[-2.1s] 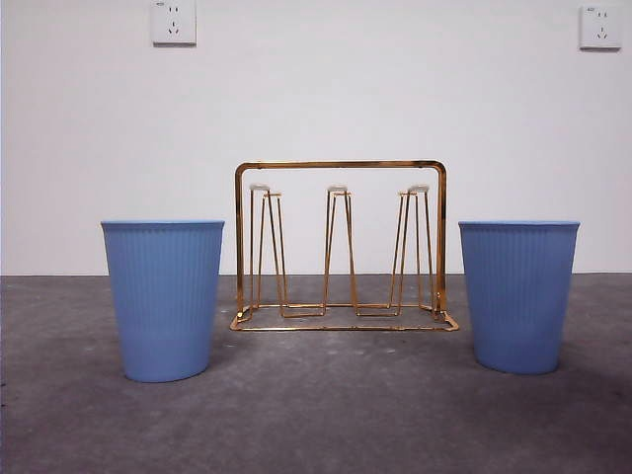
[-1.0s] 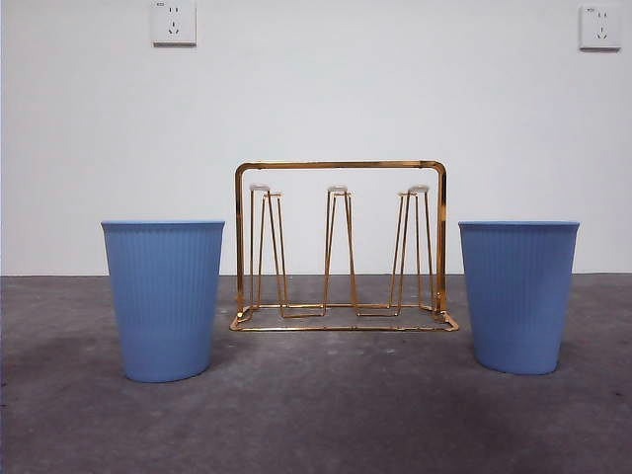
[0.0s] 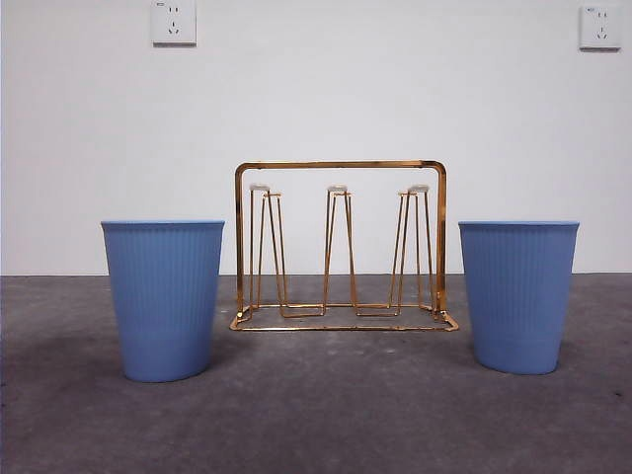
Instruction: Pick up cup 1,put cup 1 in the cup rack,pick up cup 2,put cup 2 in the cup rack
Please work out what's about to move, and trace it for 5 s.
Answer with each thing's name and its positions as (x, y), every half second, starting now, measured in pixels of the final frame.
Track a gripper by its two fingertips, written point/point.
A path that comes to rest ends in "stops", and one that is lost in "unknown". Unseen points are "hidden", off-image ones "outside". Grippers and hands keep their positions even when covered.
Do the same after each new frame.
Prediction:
right gripper: outside outside (501, 240)/(584, 253) (558, 266)/(570, 269) outside outside outside outside outside outside outside

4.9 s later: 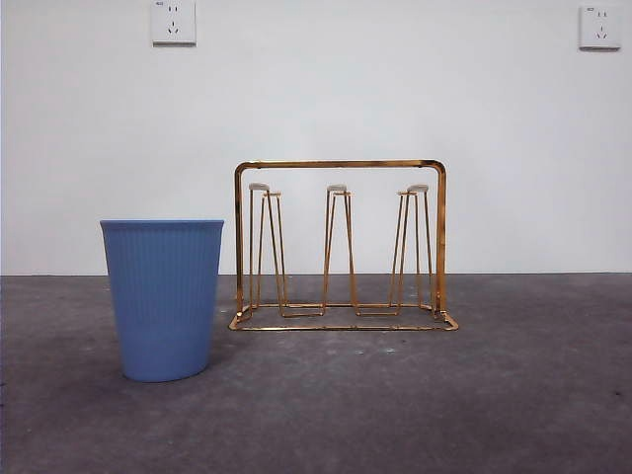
blue ribbed cup: hidden hidden hidden hidden hidden hidden (433, 67) (426, 103) (412, 129) (418, 153) (419, 208)
left gripper: outside outside outside outside outside outside (405, 108)/(478, 89) (397, 144)/(467, 134) (383, 166)/(449, 162) (388, 190)/(454, 187) (388, 241)/(454, 246)

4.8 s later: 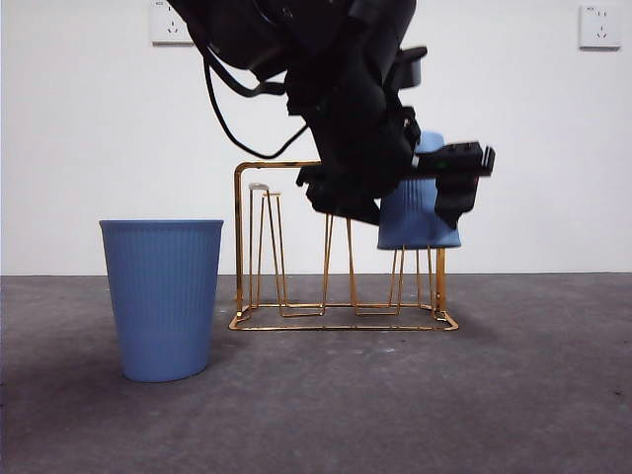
blue ribbed cup: (419, 193) (419, 235) (422, 238) (425, 237) (421, 238) (420, 239) stops
left gripper: (388, 226)/(454, 229) (387, 267)/(453, 274) (391, 269)/(459, 274) (387, 274)/(465, 275) (375, 337)/(474, 337) (410, 254)/(520, 217) outside outside outside outside outside
right gripper: outside outside outside outside outside outside outside outside (177, 190)/(253, 224) (209, 247)/(235, 258) outside

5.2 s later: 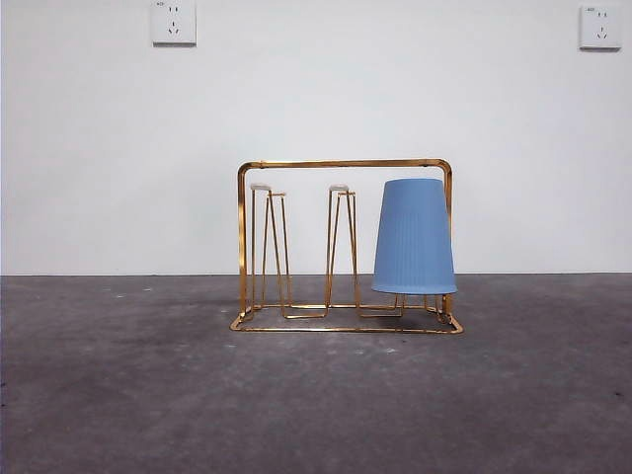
blue ribbed cup: hidden hidden hidden hidden hidden hidden hidden hidden (241, 27) (256, 82) (258, 136)
left gripper: outside outside outside outside outside outside outside outside outside (226, 63)/(294, 57) (230, 118)/(296, 118)

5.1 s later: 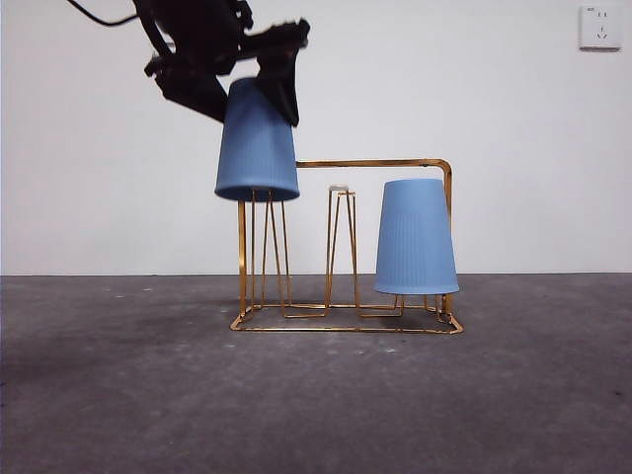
blue ribbed cup: (258, 142) (260, 180) (256, 223) (261, 235) (262, 239) (261, 238) (259, 237) stops
left gripper: (231, 124)/(296, 125) (236, 162)/(300, 166) (228, 202)/(292, 207) (232, 213)/(296, 217) (233, 217)/(296, 221) (221, 221)/(291, 220) (204, 227)/(284, 219) (170, 165)/(256, 133) (113, 16)/(207, 10) outside outside

